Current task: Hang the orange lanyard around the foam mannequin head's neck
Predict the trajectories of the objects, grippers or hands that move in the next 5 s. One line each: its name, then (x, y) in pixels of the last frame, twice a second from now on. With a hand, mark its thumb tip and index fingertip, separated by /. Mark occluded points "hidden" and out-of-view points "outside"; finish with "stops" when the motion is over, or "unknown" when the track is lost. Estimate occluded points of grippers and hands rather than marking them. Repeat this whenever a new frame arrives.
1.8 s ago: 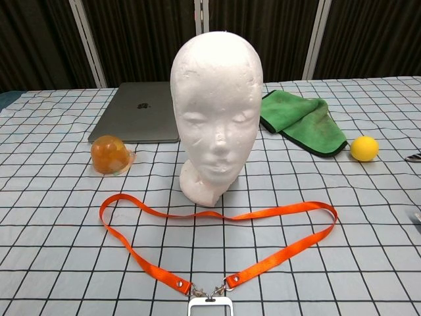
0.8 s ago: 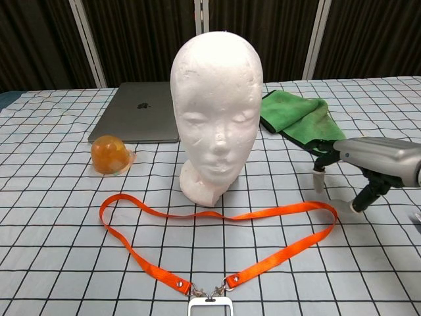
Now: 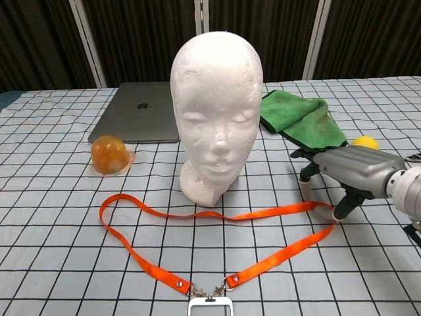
orange lanyard with badge holder: (216, 249) (218, 250) (220, 251) (222, 251) (223, 252) (224, 253) (224, 253) (226, 252) (223, 224) (217, 174) (219, 117)
left robot hand: outside outside (22, 176)/(46, 134) (79, 183)/(99, 152) (127, 196)/(139, 181) (137, 204)/(142, 198) (140, 203)/(141, 200) (133, 189)/(136, 185) (113, 153)/(117, 148) (92, 109)/(94, 103) (89, 72)/(88, 68)
right robot hand: (316, 209)/(308, 203) (316, 211)/(311, 207) (320, 210)/(317, 207) (326, 212)/(324, 208) (330, 214)/(328, 211) (330, 217)/(328, 214) (329, 219)/(327, 216) (333, 217)/(330, 214) (332, 157)/(329, 153) (330, 66)/(326, 59) (335, 8)/(331, 2)

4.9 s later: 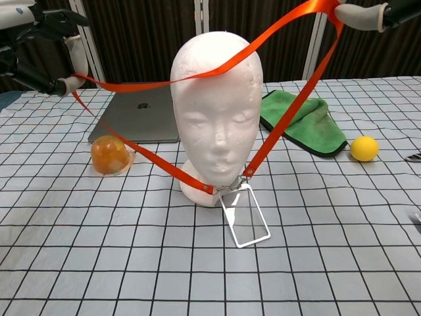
orange lanyard with badge holder: (218, 118) (222, 111) (221, 106) (219, 111) (218, 164) (218, 177) (218, 177) (218, 177) (218, 177) (218, 179) (219, 193)
left robot hand: (84, 79)/(83, 75) (107, 43)/(106, 39) (113, 45)/(111, 41) (125, 58)/(130, 51) (134, 70)/(130, 24) (85, 61)/(82, 5) (10, 22)/(0, 0) outside outside outside outside
right robot hand: (335, 11)/(331, 3) (335, 0)/(331, 0) (316, 0)/(312, 0) (297, 7)/(291, 0) (293, 29)/(292, 0) (356, 8)/(363, 0) (414, 60)/(405, 31) (392, 175)/(323, 164) (306, 204)/(253, 197) (285, 230)/(237, 224) (302, 269)/(246, 265)

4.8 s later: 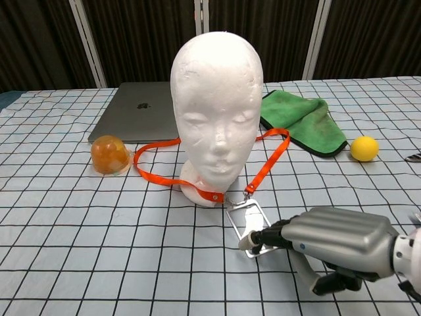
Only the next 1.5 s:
orange lanyard with badge holder: (218, 182) (222, 209) (226, 221) (226, 221)
right robot hand: (291, 250)/(240, 246) (317, 296)/(255, 293) (329, 315)/(259, 314) (405, 206)/(310, 198)

